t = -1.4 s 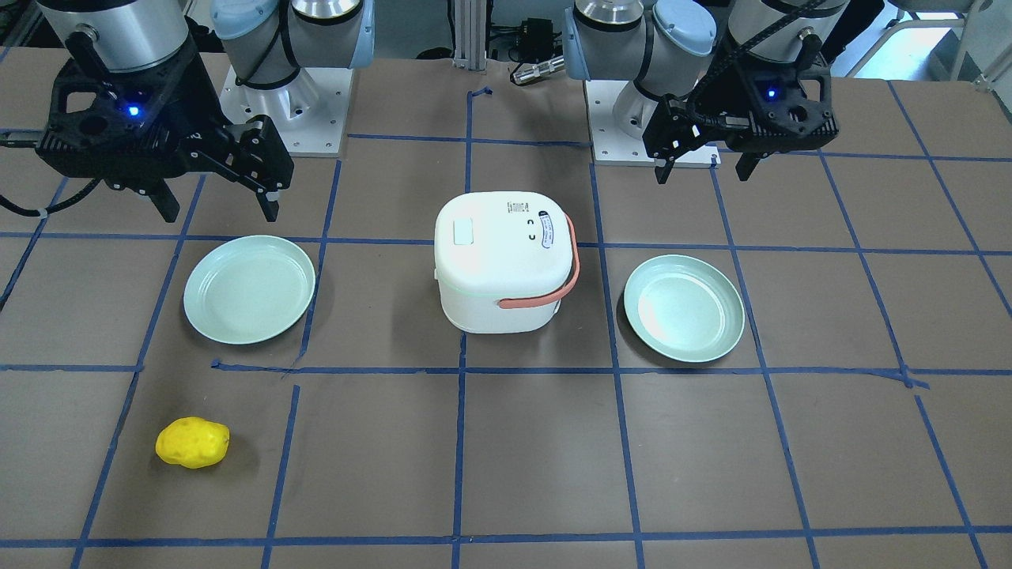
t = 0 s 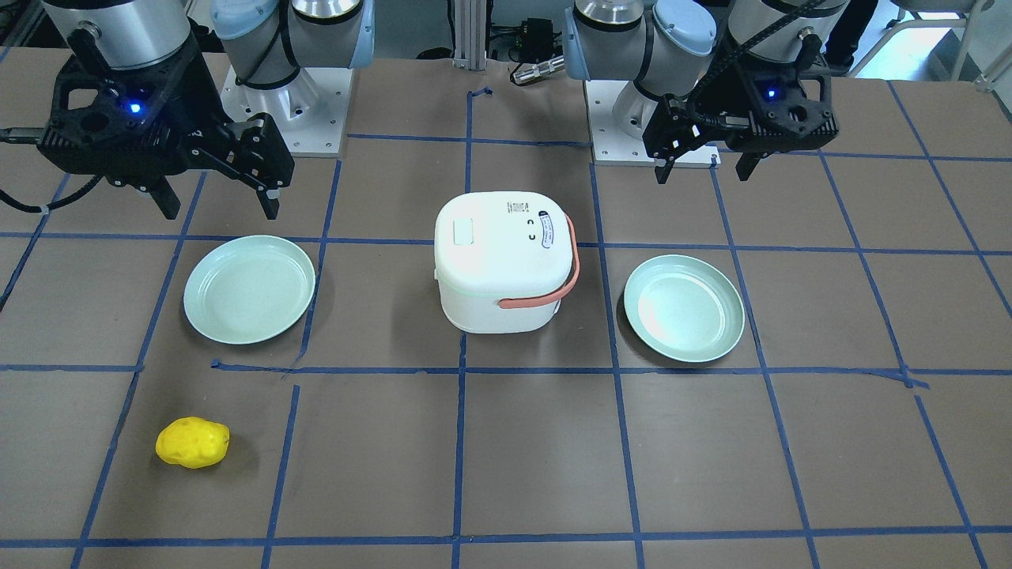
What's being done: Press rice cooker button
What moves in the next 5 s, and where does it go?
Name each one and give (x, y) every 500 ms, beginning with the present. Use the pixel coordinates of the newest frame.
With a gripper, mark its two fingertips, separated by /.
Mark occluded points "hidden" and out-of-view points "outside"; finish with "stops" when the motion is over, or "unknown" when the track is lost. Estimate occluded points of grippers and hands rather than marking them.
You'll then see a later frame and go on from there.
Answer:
white rice cooker lid: (503, 242) (503, 242) (503, 242) (503, 242) (503, 242) (503, 242) (504, 240) (505, 235) (522, 225) (546, 210) (570, 196)
robot's right gripper: (269, 214)/(178, 212) (281, 215)/(194, 213) (349, 227)/(313, 227) (405, 226)/(397, 226) (445, 231)/(445, 231) (454, 238)/(454, 238) (460, 237)/(459, 237) (456, 235)/(451, 235) (406, 237)/(352, 231) (328, 231)/(241, 228) (288, 221)/(197, 222)

